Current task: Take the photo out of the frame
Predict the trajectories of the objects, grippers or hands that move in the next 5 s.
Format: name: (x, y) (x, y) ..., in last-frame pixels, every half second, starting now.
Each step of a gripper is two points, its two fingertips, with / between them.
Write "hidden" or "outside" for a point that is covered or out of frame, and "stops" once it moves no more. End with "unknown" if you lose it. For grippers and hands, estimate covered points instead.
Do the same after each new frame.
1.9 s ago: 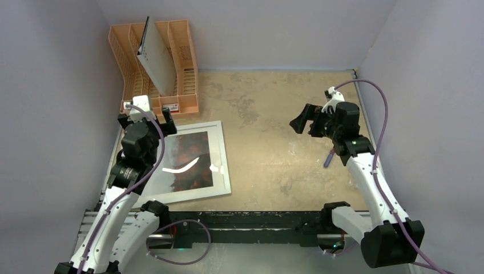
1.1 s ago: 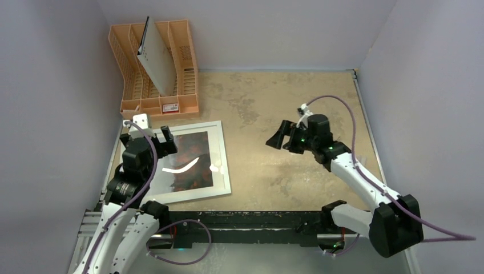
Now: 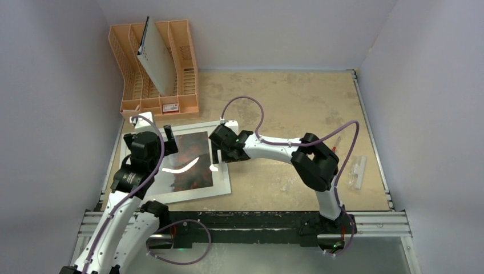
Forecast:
white picture frame with photo: (174, 163) (174, 163) (174, 163) (190, 161) (211, 158) (217, 159) (217, 159) (219, 159) (234, 156) (241, 156) (241, 156)
robot's left gripper: (145, 143)/(171, 138) (145, 144)/(171, 138) (146, 144)/(171, 138) (147, 144)/(172, 139) (148, 145)/(173, 139) (149, 145)/(174, 140) (150, 145)/(175, 140) (151, 146)/(175, 141) (155, 144)/(179, 141) (157, 142)/(181, 139) (152, 143)/(177, 139)
robot's right gripper: (219, 159)/(238, 157) (219, 160)/(239, 157) (223, 159)/(242, 157) (240, 153)/(259, 154) (264, 152)/(283, 157) (265, 138)/(285, 140) (255, 136)/(274, 136) (258, 130)/(277, 132) (280, 130)/(298, 136) (287, 133)/(306, 139) (242, 171)/(253, 160)

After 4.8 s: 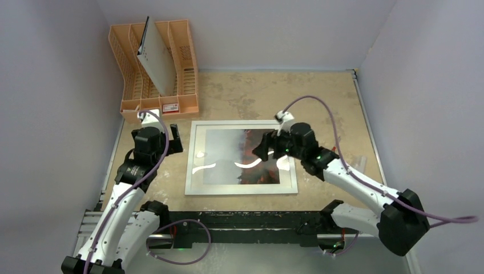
white picture frame with photo: (241, 156) (241, 156) (241, 156) (243, 155) (259, 154) (264, 149) stops
blue and red screwdriver: (332, 153) (332, 153) (332, 153) (332, 153) (332, 153) (335, 156) (341, 160) (348, 162) stops
robot's left gripper: (153, 142)/(178, 138) (150, 145)/(174, 140) (146, 150)/(170, 143) stops
robot's right gripper: (254, 150)/(268, 144) (232, 200)/(239, 183) (225, 199)/(229, 183) (227, 191)/(229, 186) (239, 186)/(241, 182) (232, 165)/(235, 163) (222, 157)/(232, 153) (232, 166)/(244, 159) (238, 177)/(249, 170) (240, 182)/(249, 175) (245, 182)/(251, 179)

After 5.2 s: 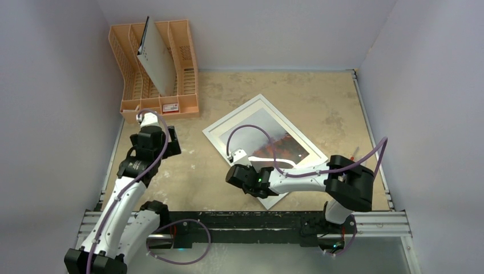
white picture frame with photo: (265, 147) (265, 148) (262, 151) (258, 153) (256, 154) (256, 154) (254, 153) (255, 146) (251, 140) stops
robot's left gripper: (150, 149)/(175, 143) (181, 155)/(200, 151) (198, 164)/(210, 159) (209, 166)/(219, 161) (218, 164)/(223, 161) (221, 159)/(224, 158) (219, 156)/(221, 154) (218, 144)/(222, 143) (216, 128)/(221, 127) stops
robot's right gripper: (246, 183)/(249, 180) (245, 183)/(247, 181) (240, 185)/(243, 183) (233, 187)/(236, 185) (231, 187)/(234, 186) (230, 186)/(233, 184) (223, 185)/(232, 180) (243, 179)/(259, 168) (254, 182)/(269, 168) (243, 191)/(254, 171) (238, 196)/(247, 177)

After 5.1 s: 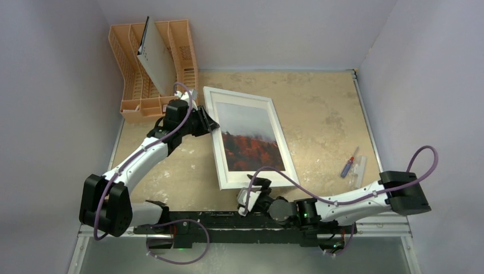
white picture frame with photo: (250, 138) (250, 138) (250, 138) (250, 138) (250, 138) (250, 137) (251, 134) (249, 131) (248, 128) (253, 128) (253, 134)
robot's left gripper: (214, 126)/(218, 125) (214, 127)/(218, 125) (214, 126)/(219, 125) (214, 129)/(223, 127) (221, 133)/(226, 131) (213, 124)/(226, 121) (193, 117)/(210, 114) (185, 139)/(202, 131) (194, 145)/(210, 138) (198, 152)/(214, 145) (197, 160)/(214, 156)
robot's right gripper: (237, 194)/(246, 175) (236, 189)/(244, 174) (237, 180)/(242, 174) (237, 181)/(240, 177) (236, 181)/(239, 177) (236, 179)/(239, 175) (238, 175)/(242, 170) (241, 169)/(245, 165) (249, 167)/(254, 164) (261, 165)/(265, 164) (261, 176)/(263, 177)

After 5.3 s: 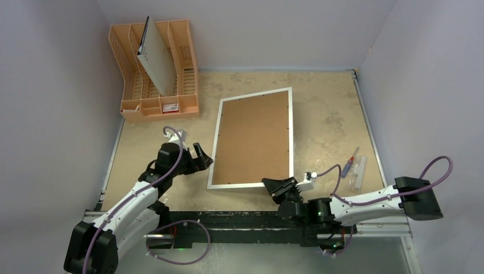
white picture frame with photo: (253, 138) (250, 141) (250, 144) (249, 145) (249, 147) (249, 147) stops
robot's left gripper: (195, 164)/(212, 160) (196, 166)/(212, 162) (196, 167)/(212, 163) (196, 168)/(213, 164) (197, 168)/(213, 165) (196, 169)/(213, 166) (198, 169)/(215, 166) (204, 172)/(217, 171) (206, 179)/(218, 179) (200, 165)/(216, 164) (186, 152)/(207, 153)
robot's right gripper: (264, 180)/(265, 182) (263, 185)/(265, 188) (263, 187)/(266, 192) (263, 188)/(267, 195) (264, 189)/(270, 198) (260, 185)/(273, 193) (281, 154)/(300, 162) (273, 167)/(291, 172) (272, 171)/(290, 175) (296, 151)/(316, 160) (328, 147)/(345, 164)

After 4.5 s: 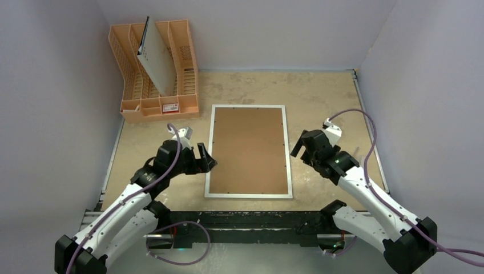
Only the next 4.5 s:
robot's left gripper: (199, 163)/(216, 162) (186, 152)/(207, 153) (185, 153)/(206, 155) (185, 153)/(206, 155) (181, 156)/(203, 157) stops
robot's right gripper: (297, 150)/(318, 159) (329, 148)/(345, 165) (334, 153)/(347, 169) (338, 150)/(351, 166) (335, 157)/(351, 170) (333, 158)/(347, 170) (335, 155)/(349, 168) (336, 160)/(348, 172) (336, 158)/(346, 168) (337, 156)/(344, 166)

